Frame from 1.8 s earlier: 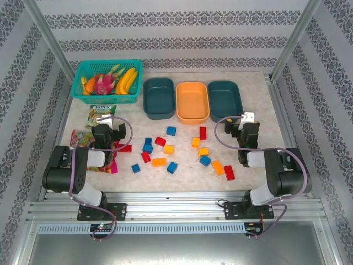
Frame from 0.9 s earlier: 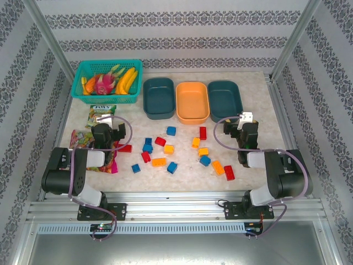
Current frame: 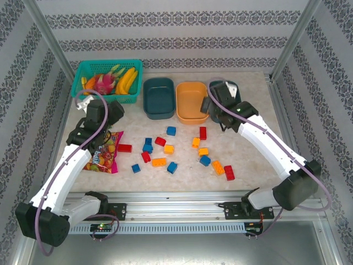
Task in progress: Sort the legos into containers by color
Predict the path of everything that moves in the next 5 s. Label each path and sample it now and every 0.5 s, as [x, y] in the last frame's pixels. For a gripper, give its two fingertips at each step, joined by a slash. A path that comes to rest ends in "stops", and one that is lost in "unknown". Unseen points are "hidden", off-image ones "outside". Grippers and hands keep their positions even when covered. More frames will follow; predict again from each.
long red lego brick: [229, 173] [229, 173] [229, 173] [229, 173] [229, 173] [228, 173] [226, 152] [224, 123] [223, 114] [222, 107] [222, 107]
long orange lego brick: [218, 167] [218, 167] [218, 167] [218, 167] [216, 167] [210, 168] stops
robot's left gripper: [98, 119]/[116, 106] [120, 146]/[140, 140] [125, 148]/[144, 143] [128, 151]/[147, 147] [129, 152]/[148, 148] [128, 152]/[147, 148] [130, 152]/[149, 148] [140, 136]/[159, 131] [156, 114]/[174, 108] [162, 109]/[180, 103] [131, 135]/[149, 126]
robot's right gripper: [209, 104]/[229, 110] [226, 141]/[240, 150] [224, 150]/[237, 158] [228, 167]/[242, 178] [222, 168]/[235, 177] [221, 169]/[233, 177] [222, 166]/[228, 170] [223, 120]/[228, 124] [224, 101]/[229, 104] [219, 101]/[228, 107] [183, 104]/[196, 107]

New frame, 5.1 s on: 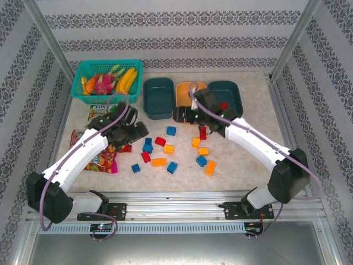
small blue lego brick: [148, 141] [148, 141] [148, 141] [148, 141] [147, 141] [148, 134] hidden hidden [157, 105] stops
robot's left gripper: [126, 143]/[144, 133] [128, 154]/[142, 148] [137, 142]/[152, 140] [143, 140]/[153, 140] [145, 142]/[152, 142] [148, 127]/[154, 127] [155, 100]/[160, 98] [152, 105]/[162, 102] [150, 92]/[163, 87] [145, 136]/[161, 130] [142, 142]/[157, 135]
robot's right gripper: [177, 113]/[190, 114] [170, 129]/[183, 128] [169, 130]/[181, 130] [170, 129]/[182, 129] [169, 128]/[181, 128] [171, 122]/[182, 124] [177, 96]/[188, 101] [178, 100]/[189, 106] [188, 113]/[202, 118] [190, 136]/[203, 140] [192, 143]/[201, 145]

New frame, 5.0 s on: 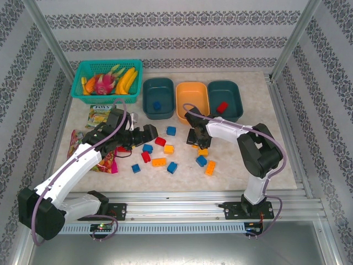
small orange lego brick: [196, 142] hidden hidden [192, 107] [192, 107] [192, 107] [192, 107] hidden hidden hidden [192, 107]
blue lego brick: [147, 149] [147, 149] [147, 149] [147, 149] [147, 149] [147, 149] [147, 149] [147, 149] [147, 147] [147, 133] [155, 106]
robot's left gripper: [142, 142]/[157, 135] [144, 135]/[159, 127] [159, 112]/[174, 103] [158, 111]/[173, 102] [128, 144]/[141, 130] [126, 154]/[135, 138] [136, 153]/[145, 140] [145, 156]/[153, 144] [146, 154]/[151, 148] [146, 135]/[151, 130] [154, 108]/[160, 105]
robot's right gripper: [192, 143]/[201, 145] [189, 132]/[195, 133] [189, 104]/[194, 105] [187, 102]/[197, 105] [162, 110]/[173, 109] [150, 128]/[159, 125] [154, 128]/[164, 126] [158, 126]/[168, 124] [160, 125]/[170, 123] [164, 118]/[174, 117] [175, 94]/[186, 96]

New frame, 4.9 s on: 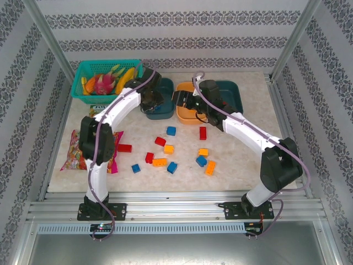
blue lego brick: [155, 105] [156, 110] [156, 111] [157, 112] [157, 113] [157, 113] [157, 113] [157, 113] [157, 113] [157, 113] hidden
long red lego brick: [203, 133] [203, 133] hidden hidden hidden [203, 133] [203, 133] hidden [229, 108] [226, 112] [226, 112]
robot's left gripper: [154, 108]/[159, 104] [152, 112]/[159, 108] [150, 108]/[162, 102] [123, 117]/[138, 107] [128, 147]/[141, 138] [138, 144]/[151, 136] [139, 145]/[152, 136] [156, 126]/[169, 118] [174, 106]/[186, 97] [172, 107]/[184, 98] [148, 133]/[163, 126]
robot's right gripper: [174, 96]/[185, 98] [175, 94]/[186, 98] [176, 99]/[187, 102] [148, 126]/[159, 122] [193, 134]/[207, 135] [198, 135]/[209, 137] [199, 135]/[205, 135] [213, 115]/[219, 116] [228, 109]/[233, 111] [224, 108]/[233, 112] [183, 108]/[196, 108]

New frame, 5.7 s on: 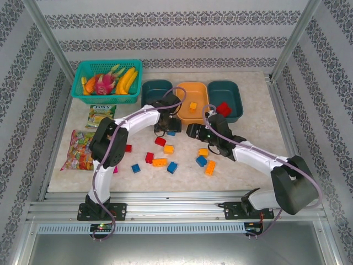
blue lego brick: [171, 131] [172, 131] hidden hidden [165, 103] stops
robot's left gripper: [163, 130]/[177, 130] [168, 130]/[175, 131] [162, 112]/[170, 112] [159, 97]/[166, 96] [158, 102]/[169, 98] [150, 89]/[163, 82] [114, 148]/[127, 138] [105, 161]/[117, 149] [108, 162]/[121, 151] [110, 161]/[122, 149] [133, 139]/[146, 130]
robot's right gripper: [189, 128]/[200, 131] [193, 127]/[204, 131] [186, 114]/[197, 116] [174, 100]/[186, 103] [175, 103]/[187, 106] [177, 106]/[189, 106] [144, 137]/[154, 129] [149, 142]/[161, 133] [157, 145]/[167, 138] [159, 142]/[163, 139] [177, 110]/[182, 108]

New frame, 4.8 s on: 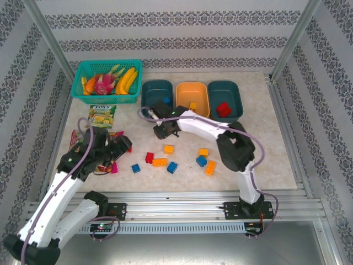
small orange lego brick: [169, 149] [169, 149] [169, 149] [169, 149] [169, 149] [168, 148] [168, 147] [168, 146] hidden hidden [188, 116]
robot's left gripper: [117, 155]/[130, 144] [155, 118]/[167, 110] [174, 103]/[186, 96] [174, 106]/[186, 98] [159, 125]/[173, 119] [161, 149]/[176, 150] [163, 150]/[173, 152] [171, 133]/[179, 134] [186, 110]/[194, 110] [183, 114]/[194, 113] [182, 105]/[195, 102]
robot's right gripper: [161, 133]/[165, 131] [209, 98]/[214, 98] [216, 98]/[221, 100] [213, 99]/[222, 102] [194, 90]/[206, 91] [186, 133]/[200, 135] [188, 131]/[200, 133] [193, 122]/[205, 126] [205, 101]/[216, 107] stops

